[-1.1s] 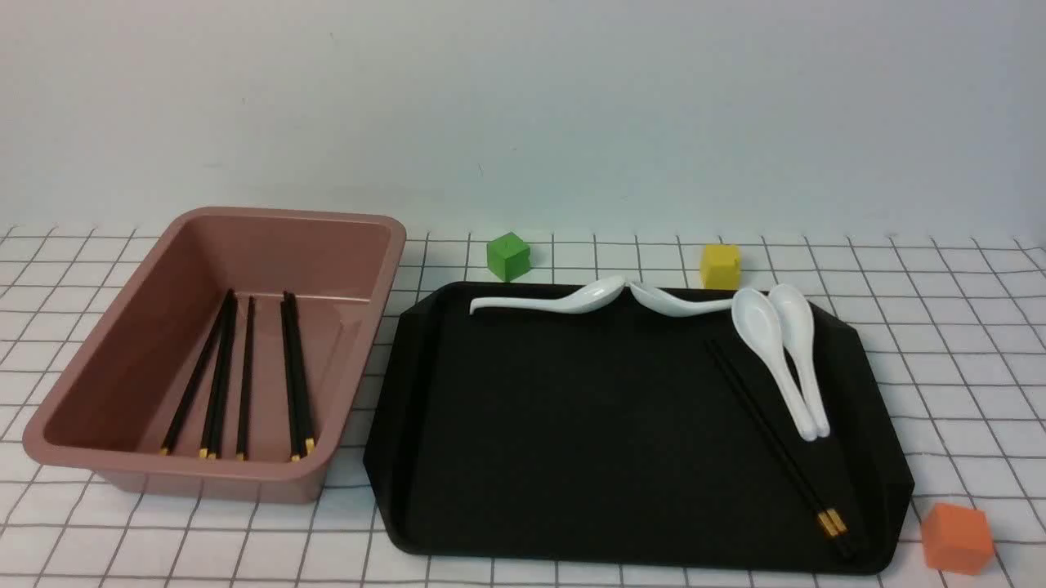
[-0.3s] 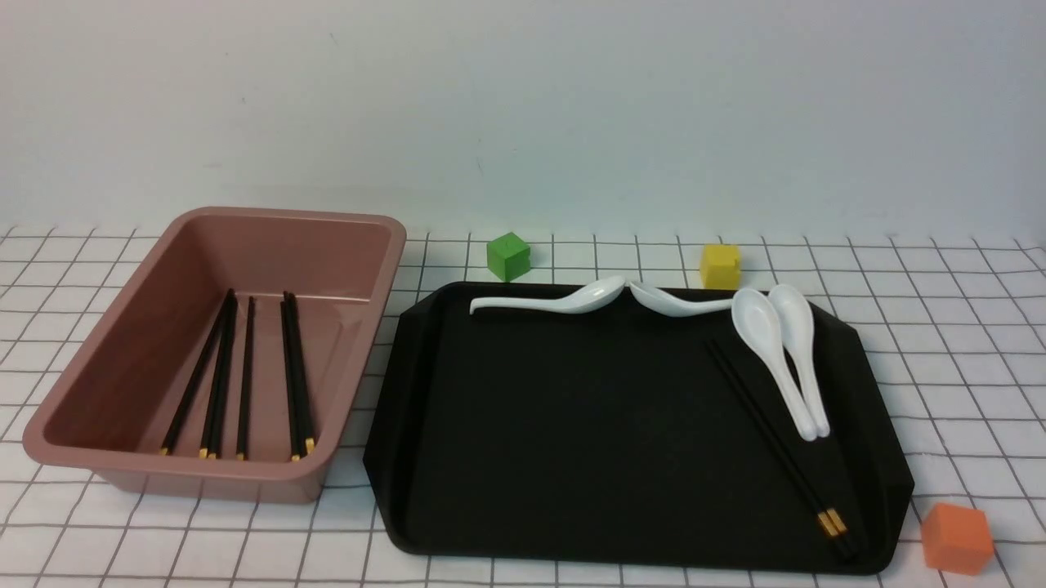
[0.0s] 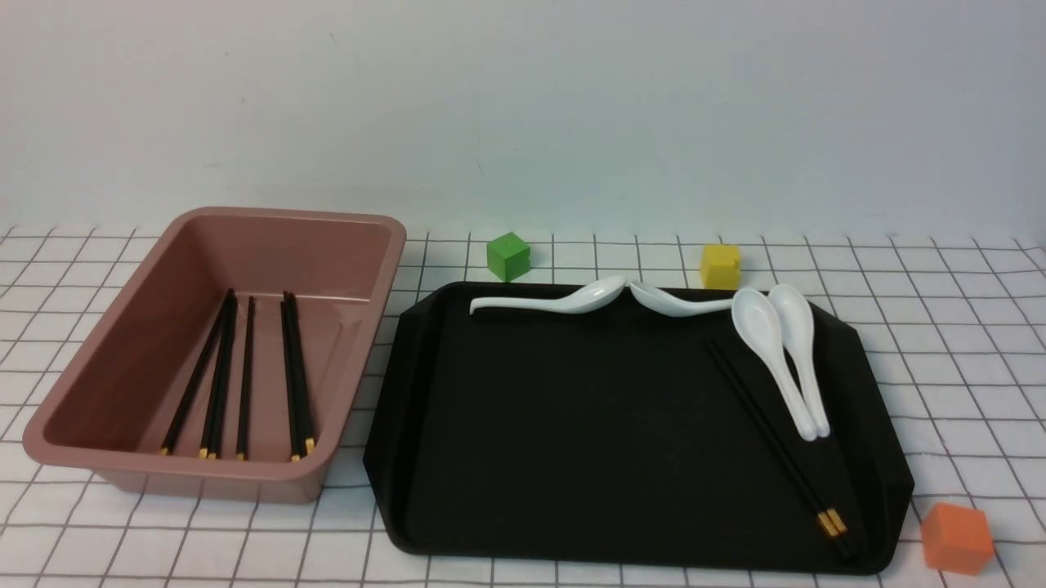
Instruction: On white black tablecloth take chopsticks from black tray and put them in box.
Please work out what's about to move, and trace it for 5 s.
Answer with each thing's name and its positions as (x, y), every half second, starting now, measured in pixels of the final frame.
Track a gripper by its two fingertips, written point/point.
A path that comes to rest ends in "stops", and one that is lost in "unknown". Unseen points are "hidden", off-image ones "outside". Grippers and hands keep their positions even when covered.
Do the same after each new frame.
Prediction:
pair of black chopsticks with gold bands: (778, 444) (778, 444) (778, 444) (778, 444) (778, 444) (778, 444) (753, 390) (617, 366) (385, 372) (231, 376) (232, 377)
robot's right gripper: outside outside outside (975, 567)/(980, 567) (805, 501)/(842, 488) (793, 532)/(828, 517) (816, 537)/(834, 530) (457, 331)/(475, 327) (249, 394)/(270, 389) (324, 302)/(346, 293) (745, 158)/(745, 158)

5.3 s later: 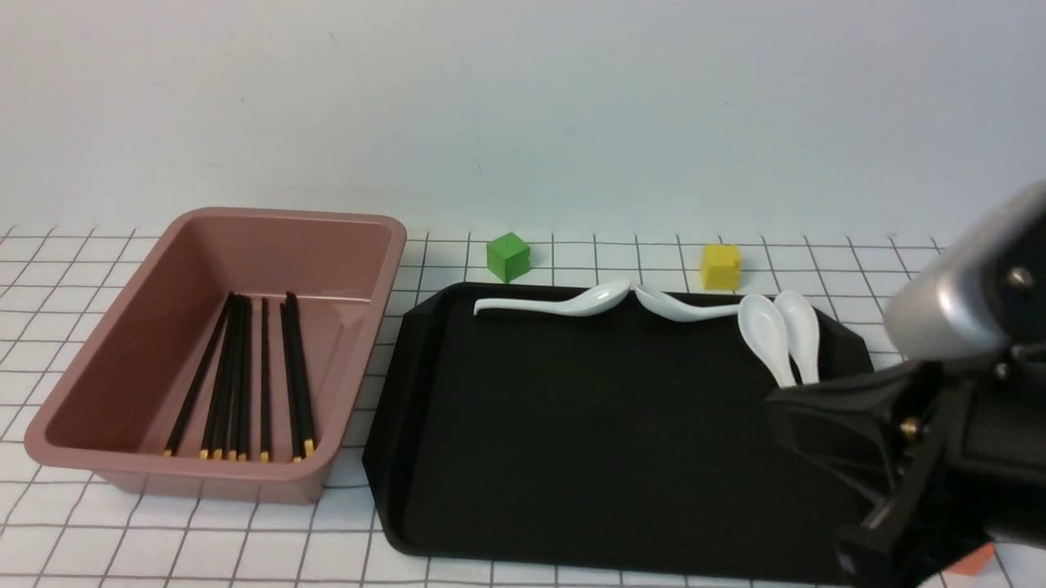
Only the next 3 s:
robot's right gripper: (767, 409)/(768, 408) (882, 492)/(884, 490) (952, 472)/(955, 470) outside outside stops

